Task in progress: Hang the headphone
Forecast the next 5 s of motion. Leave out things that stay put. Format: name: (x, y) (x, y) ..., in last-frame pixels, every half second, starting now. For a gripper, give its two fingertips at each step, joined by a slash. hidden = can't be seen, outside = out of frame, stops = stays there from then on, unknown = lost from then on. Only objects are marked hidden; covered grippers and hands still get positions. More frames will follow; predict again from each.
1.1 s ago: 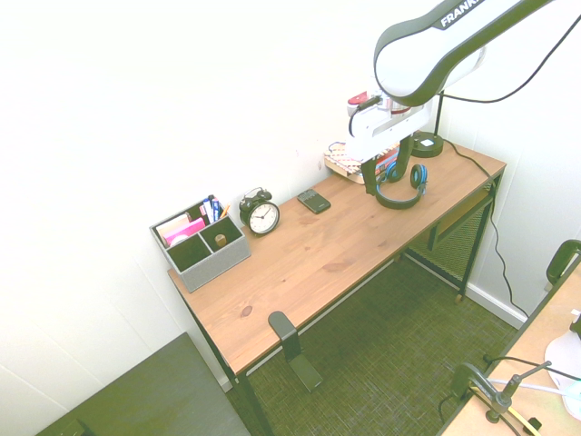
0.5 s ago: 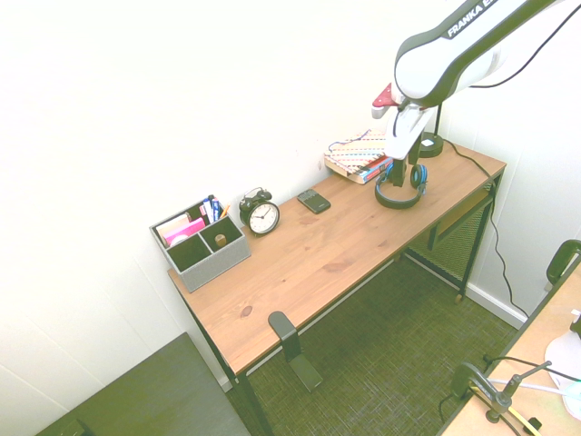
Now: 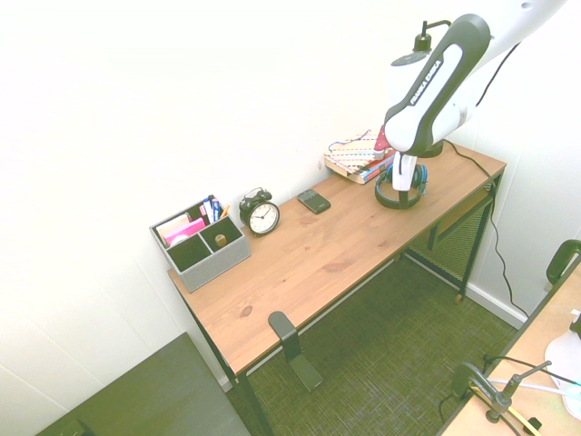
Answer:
black and blue headphones: (401, 185) (401, 185) (401, 185) (402, 187) (404, 191) (406, 195) (374, 271) (340, 352) (337, 377) (335, 382) (319, 386)
robot gripper: (403, 208)/(408, 185) (399, 210)/(404, 190) (396, 211)/(400, 195) (390, 213)/(394, 200) (379, 214)/(385, 205) (369, 214)/(376, 210) (337, 280)/(343, 276) (303, 350)/(308, 346) (299, 376)/(305, 371) (294, 383)/(304, 376) (276, 380)/(300, 362)

